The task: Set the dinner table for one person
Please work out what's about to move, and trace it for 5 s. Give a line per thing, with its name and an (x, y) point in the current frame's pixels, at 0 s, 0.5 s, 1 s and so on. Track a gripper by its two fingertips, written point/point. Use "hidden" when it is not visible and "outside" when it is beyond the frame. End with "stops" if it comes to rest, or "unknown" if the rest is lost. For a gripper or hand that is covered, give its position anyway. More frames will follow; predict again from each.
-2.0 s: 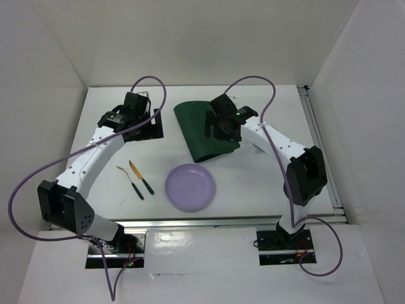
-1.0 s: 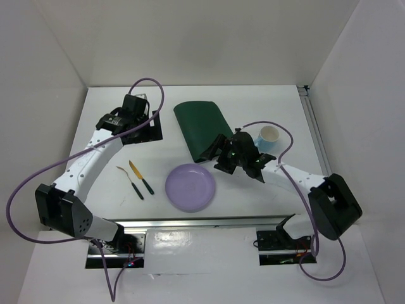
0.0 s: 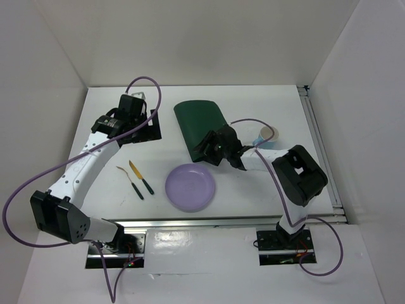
dark green placemat: (204, 129) (203, 127) (201, 118) (199, 111) (203, 114) (207, 115) (209, 93) (199, 99) (189, 130) (189, 135) (192, 134)
robot's left gripper: (138, 139)/(159, 136) (138, 139)/(159, 136) (147, 137)/(167, 133) (177, 139)/(189, 133) (189, 135)/(200, 130) (194, 140)/(203, 135) (190, 108)/(190, 108) (158, 112)/(161, 111) (146, 124)/(151, 121) (156, 139)/(156, 139) (159, 150)/(159, 150)
robot's right gripper: (193, 150)/(203, 158) (196, 149)/(199, 152) (191, 117)/(191, 117) (192, 90)/(192, 90) (194, 92)/(194, 92) (199, 92)/(199, 92) (215, 81)/(215, 81) (213, 110)/(213, 110) (206, 140)/(214, 146) (209, 148)/(222, 153) (219, 134)/(219, 134)

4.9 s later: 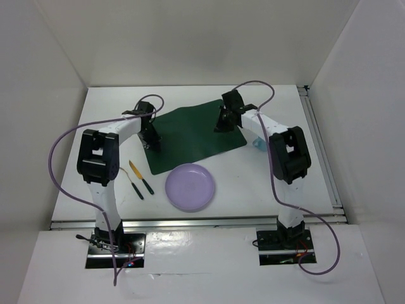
dark green placemat: (190, 135) (199, 129) (198, 131) stops
purple plate: (190, 187) (190, 187) (190, 187) (190, 187) (190, 187) (190, 187) (188, 190) (193, 132) stops
robot's left gripper: (159, 150)/(159, 150) (162, 135)/(162, 135) (162, 134)/(162, 134) (160, 138)/(160, 138) (140, 125)/(148, 121) (139, 144)/(148, 140) (142, 143)/(151, 140) (137, 140)/(147, 137) (128, 140)/(140, 135) stops
robot's right gripper: (217, 131)/(217, 131) (223, 140)/(223, 140) (224, 143)/(224, 143) (223, 143)/(223, 143) (214, 134)/(228, 138) (203, 187)/(219, 186) (208, 190)/(208, 190) (215, 134)/(215, 135) (214, 134)/(214, 134) (209, 130)/(221, 136) (267, 102)/(281, 111)

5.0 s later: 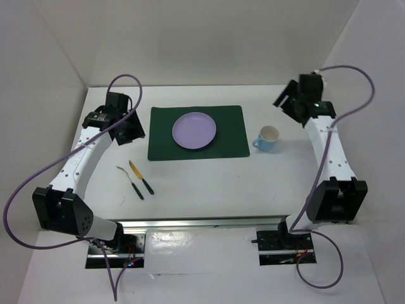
light blue mug: (267, 139) (267, 139) (263, 136) (244, 103) (234, 108) stops
gold fork with green handle: (131, 182) (131, 182) (131, 182) (131, 182) (131, 182) (131, 182) (131, 182) (131, 182) (131, 182) (131, 182) (136, 144)
robot's left gripper: (131, 140)/(143, 136) (133, 140)/(144, 136) (133, 140)/(145, 136) (135, 138)/(147, 133) (135, 138)/(147, 133) (135, 141)/(147, 137) (135, 145)/(147, 140) (129, 174)/(138, 168) (132, 185)/(139, 179) (130, 194)/(137, 187) (127, 154)/(127, 154)
robot's right gripper: (275, 104)/(289, 114) (275, 131)/(288, 142) (275, 138)/(275, 138) (256, 96)/(256, 96) (244, 110)/(245, 110) (242, 110)/(243, 110) (228, 97)/(244, 104) (241, 76)/(261, 84) (225, 118)/(244, 122) (225, 118)/(245, 122) (228, 120)/(248, 123)

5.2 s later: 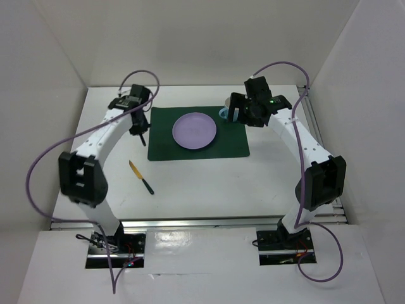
gold fork with green handle: (138, 128) (158, 131) (163, 135) stops
gold knife with green handle: (141, 177) (141, 177) (141, 177) (141, 177) (141, 177) (141, 177) (149, 171) (191, 156) (231, 142) (233, 138) (234, 137)
robot's left gripper: (140, 133)/(140, 133) (161, 137)/(162, 137) (159, 141)/(166, 142) (153, 126)/(167, 125) (96, 112)/(112, 102) (95, 113)/(111, 103) (97, 115)/(112, 104) (98, 114)/(114, 104) (103, 117)/(118, 108) stops
robot's right gripper: (228, 121)/(248, 124) (234, 123)/(254, 127) (236, 125)/(257, 130) (230, 128)/(251, 131) (160, 181)/(178, 171) (145, 191)/(158, 181) (152, 183)/(152, 183) (206, 149)/(209, 149) (235, 156)/(237, 156) (233, 147)/(235, 147) (234, 144)/(237, 144)

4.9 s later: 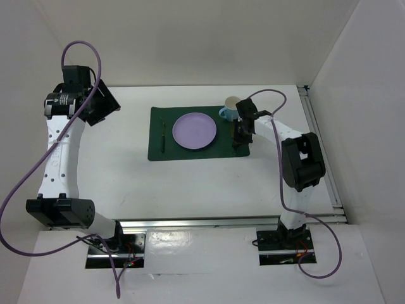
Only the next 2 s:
robot's left gripper: (103, 117)/(118, 108) (104, 117)/(118, 108) (104, 117)/(118, 108) (108, 125)/(123, 116) (119, 155)/(137, 144)
robot's right gripper: (235, 145)/(237, 145) (234, 143)/(236, 143) (230, 141)/(241, 142) (232, 135)/(249, 138) (271, 132)/(289, 143)

